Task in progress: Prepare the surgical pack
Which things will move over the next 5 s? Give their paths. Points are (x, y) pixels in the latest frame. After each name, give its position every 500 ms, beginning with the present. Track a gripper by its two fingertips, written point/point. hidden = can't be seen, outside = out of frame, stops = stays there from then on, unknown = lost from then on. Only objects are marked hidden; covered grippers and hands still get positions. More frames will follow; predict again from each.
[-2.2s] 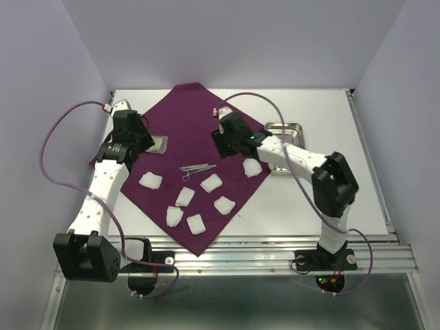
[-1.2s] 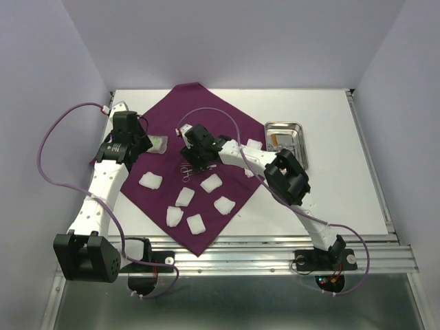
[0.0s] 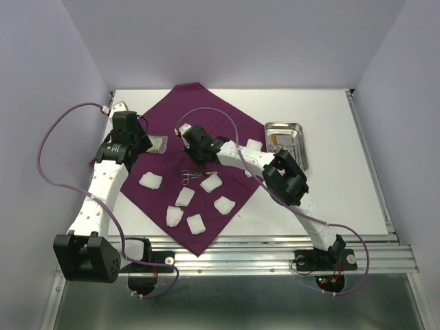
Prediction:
slim steel scalpel handle: (203, 173) (203, 173) (203, 173) (203, 173) (203, 173) (203, 173) (203, 173) (203, 173) (203, 171) (202, 166) (212, 161)
right gripper: (200, 166)/(203, 164) (228, 140)/(231, 139) (282, 153)/(286, 153) (292, 159)/(299, 159) (267, 163)/(275, 162) (230, 167)/(238, 164) (204, 171)/(212, 166) (201, 176)/(208, 170) (200, 176)/(206, 171) (202, 172)/(206, 169) (211, 165)/(215, 163)

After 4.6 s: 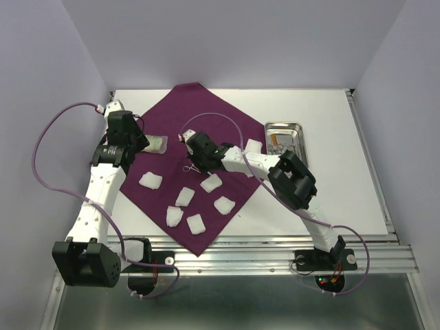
slim steel scalpel handle: (202, 165) (215, 160) (224, 157) (228, 155) (228, 155) (230, 155) (234, 149) (255, 143) (294, 146) (292, 155) (292, 156)
right gripper: (202, 171)/(206, 168) (213, 164)/(217, 162) (235, 153)/(239, 151) (261, 140)/(266, 140) (238, 151)/(244, 151) (227, 157)/(232, 157) (231, 150)/(235, 149) (253, 143)/(256, 143) (291, 147)/(296, 147) (288, 153)/(295, 152) (260, 154)/(269, 152)

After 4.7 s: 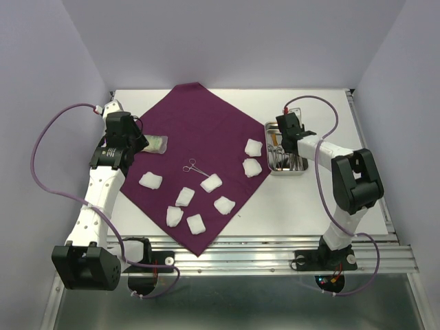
right gripper: (287, 153)/(296, 153) (242, 154)/(252, 152) (213, 160)/(222, 157) (201, 172)/(209, 168) (199, 174)/(204, 171) (202, 166)/(205, 163) (206, 153)/(210, 151) (203, 151)/(208, 149) (198, 154)/(203, 153) (193, 158)/(199, 156) (189, 162)/(195, 160)

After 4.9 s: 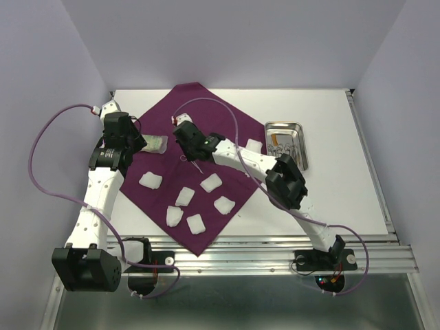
steel ring-handled forceps: (192, 162) (191, 162) (192, 162) (195, 161) (195, 161) (195, 161) hidden hidden hidden (203, 159) (218, 152)
left gripper: (146, 144)/(137, 151) (146, 144)/(137, 151) (146, 144)/(137, 151) (148, 144)/(139, 151) (170, 152)/(160, 159) (190, 159)/(179, 166) (199, 161)/(187, 168) (209, 164)/(195, 171) (206, 164)/(197, 169) (205, 165)/(200, 167) (220, 157)/(216, 159)
right gripper: (188, 161)/(195, 159) (190, 166)/(196, 164) (191, 169)/(197, 165) (194, 161)/(199, 159) (222, 150)/(229, 149) (246, 142)/(255, 142) (250, 147)/(259, 147) (255, 152)/(264, 152) (259, 150)/(268, 150) (277, 144)/(286, 145) (303, 140)/(315, 145)

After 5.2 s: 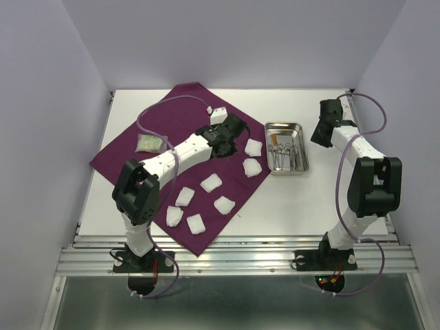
steel ring-handled forceps: (225, 148) hidden hidden (278, 154) (278, 155) (278, 155) hidden (278, 155) stops
clear packet with greenish contents: (151, 144) (151, 144) (151, 144) (151, 144) (151, 144) (151, 144) (151, 144) (151, 144) (151, 144) (154, 144) (182, 149)
left gripper: (226, 154)/(222, 156) (251, 150)/(247, 152) (274, 147)/(270, 149) (280, 151)/(275, 153) (276, 150)/(268, 154) (258, 150)/(247, 154) (205, 148)/(195, 153) (158, 138)/(147, 147) (152, 130)/(137, 143) (154, 137)/(143, 147) (180, 145)/(175, 150)
right gripper: (311, 140)/(323, 146) (314, 141)/(328, 148) (318, 141)/(332, 149) (320, 142)/(333, 150) (319, 139)/(332, 148) (292, 147)/(303, 153) (244, 172)/(255, 172) (233, 185)/(245, 184) (231, 182)/(243, 182) (228, 179)/(240, 179) (227, 176)/(239, 176)

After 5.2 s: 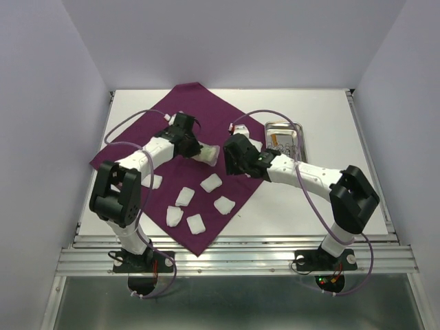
clear packet with greenish contents: (206, 153) (206, 154) (207, 155) (208, 157) (208, 158) (209, 159) (206, 159) (227, 145) (268, 123) (278, 127) (277, 135)
left gripper: (201, 148)/(197, 153) (196, 145)/(190, 152) (191, 141)/(183, 150) (185, 138)/(175, 148) (180, 135)/(168, 146) (175, 132)/(160, 145) (175, 132)/(159, 145) stops
right gripper: (227, 174)/(239, 174) (224, 170)/(237, 171) (222, 167)/(235, 169) (219, 163)/(233, 166) (217, 160)/(231, 164) (214, 157)/(229, 161) (216, 158)/(221, 160) (234, 140)/(237, 141) (274, 117)/(277, 119) (285, 120)/(288, 123) (284, 129)/(287, 133)

